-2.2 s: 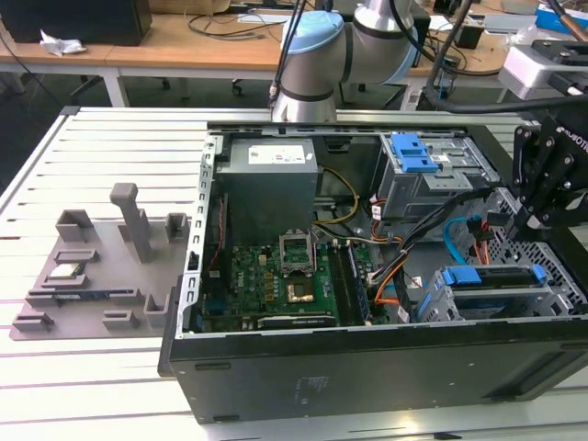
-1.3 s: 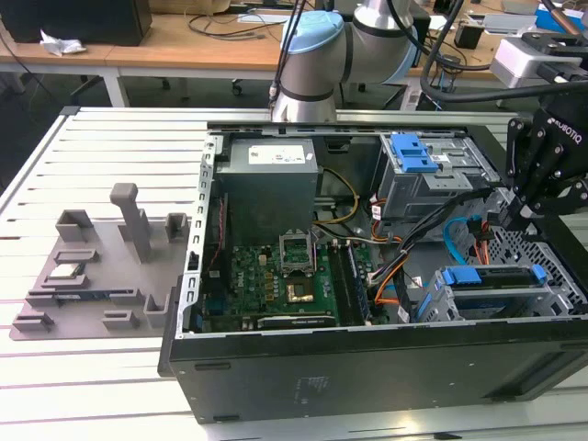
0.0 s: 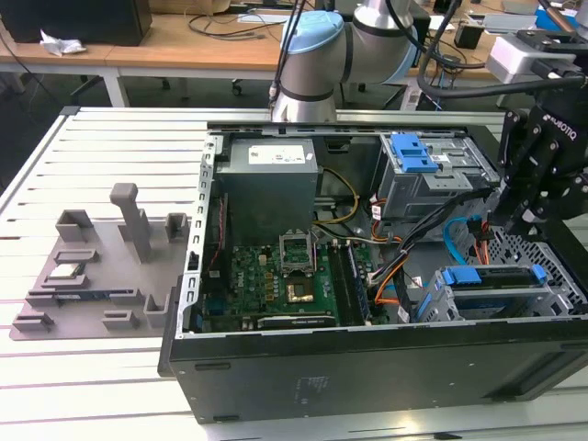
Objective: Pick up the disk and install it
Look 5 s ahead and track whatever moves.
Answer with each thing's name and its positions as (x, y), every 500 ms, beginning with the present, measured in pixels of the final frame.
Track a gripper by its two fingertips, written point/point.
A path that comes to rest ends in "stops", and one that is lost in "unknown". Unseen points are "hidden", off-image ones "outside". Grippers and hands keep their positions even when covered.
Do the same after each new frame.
black Robotiq gripper: (509, 230)/(492, 219) (506, 228)/(491, 219) (503, 229)/(488, 219) (498, 231)/(485, 218) (495, 223)/(482, 204) (494, 220)/(482, 200) (494, 221)/(483, 203) (494, 222)/(483, 206) (489, 223)/(484, 216) (489, 225)/(485, 220) (490, 228)/(486, 222)

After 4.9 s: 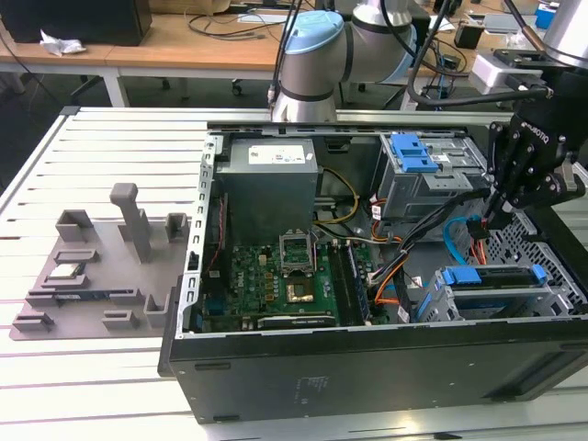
black power connector with orange wires: (480, 238) (481, 240) (482, 241) (484, 243) (485, 245) (487, 247) (490, 250) (492, 252) (495, 255) stops
black Robotiq gripper: (490, 227)/(486, 221) (491, 232)/(487, 226) (493, 237)/(489, 231) (494, 242)/(490, 236) (496, 247)/(491, 241) (498, 251)/(493, 245) (500, 256)/(496, 249) (503, 260)/(498, 253) (505, 264)/(500, 257) (508, 267)/(503, 260) (509, 268)/(504, 261)

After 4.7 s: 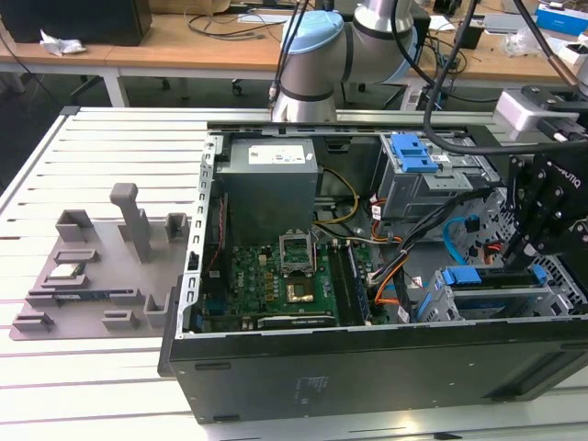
black Robotiq gripper: (509, 267)/(504, 260) (508, 269)/(504, 261) (508, 270)/(503, 262) (508, 270)/(503, 263) (508, 271)/(503, 263) (508, 271)/(503, 264) (507, 272)/(502, 264) (509, 272)/(502, 261) (514, 266)/(505, 254) (520, 257)/(512, 245) (526, 248)/(518, 236)

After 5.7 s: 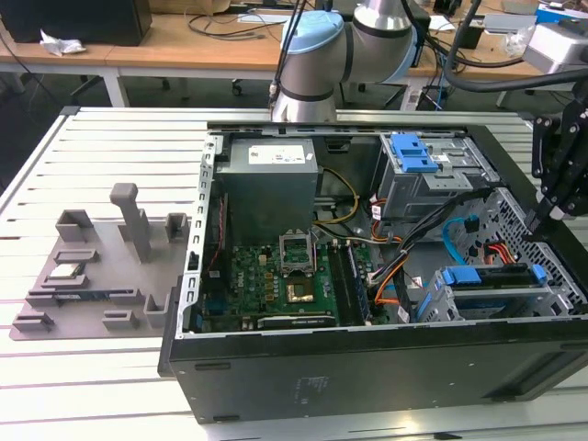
black Robotiq gripper: (535, 235)/(527, 223) (537, 236)/(527, 221) (539, 237)/(526, 220) (542, 238)/(526, 218) (544, 239)/(526, 216) (538, 239)/(520, 216) (533, 239)/(515, 216) (527, 239)/(510, 216) (521, 239)/(504, 216) (512, 239)/(495, 216) (503, 239)/(488, 217)

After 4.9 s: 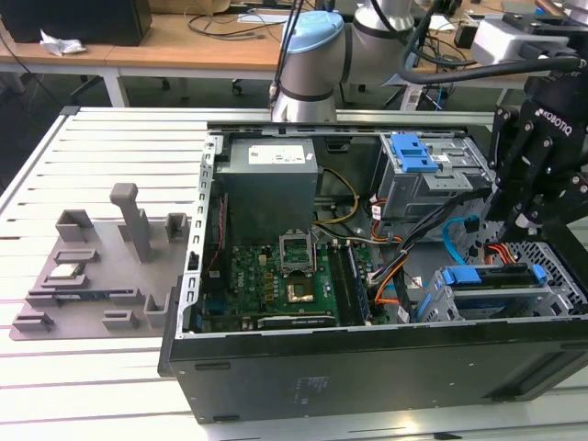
blue SATA data cable: (458, 236) (458, 236) (458, 236) (458, 236) (458, 236) (461, 237) (464, 239) (467, 241) (468, 242) stops
black Robotiq gripper: (504, 239)/(489, 217) (497, 238)/(482, 216) (490, 237)/(476, 216) (482, 236)/(470, 215) (475, 235)/(463, 214) (476, 237)/(467, 220) (480, 240)/(473, 228) (484, 243)/(479, 235) (486, 248)/(481, 240) (488, 253)/(483, 246) (490, 259)/(485, 251)

